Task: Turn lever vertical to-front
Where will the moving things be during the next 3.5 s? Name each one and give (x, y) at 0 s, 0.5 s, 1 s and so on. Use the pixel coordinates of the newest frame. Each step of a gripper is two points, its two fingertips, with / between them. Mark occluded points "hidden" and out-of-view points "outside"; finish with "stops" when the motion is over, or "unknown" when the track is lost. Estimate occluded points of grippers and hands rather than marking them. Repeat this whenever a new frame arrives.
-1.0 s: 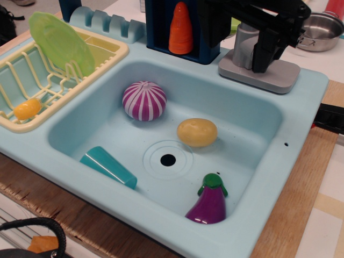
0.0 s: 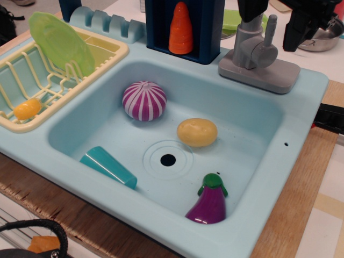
gray faucet lever: (267, 46) (267, 46) (267, 46) (265, 46) (264, 47) (261, 48) (255, 54) (255, 54)
black robot gripper: (247, 21)/(289, 51) (261, 16)/(301, 47) (271, 19)/(299, 47) (268, 26)/(288, 46) (265, 32)/(277, 45) (245, 44)/(251, 49) (161, 73)/(168, 77) (167, 96)/(173, 101)

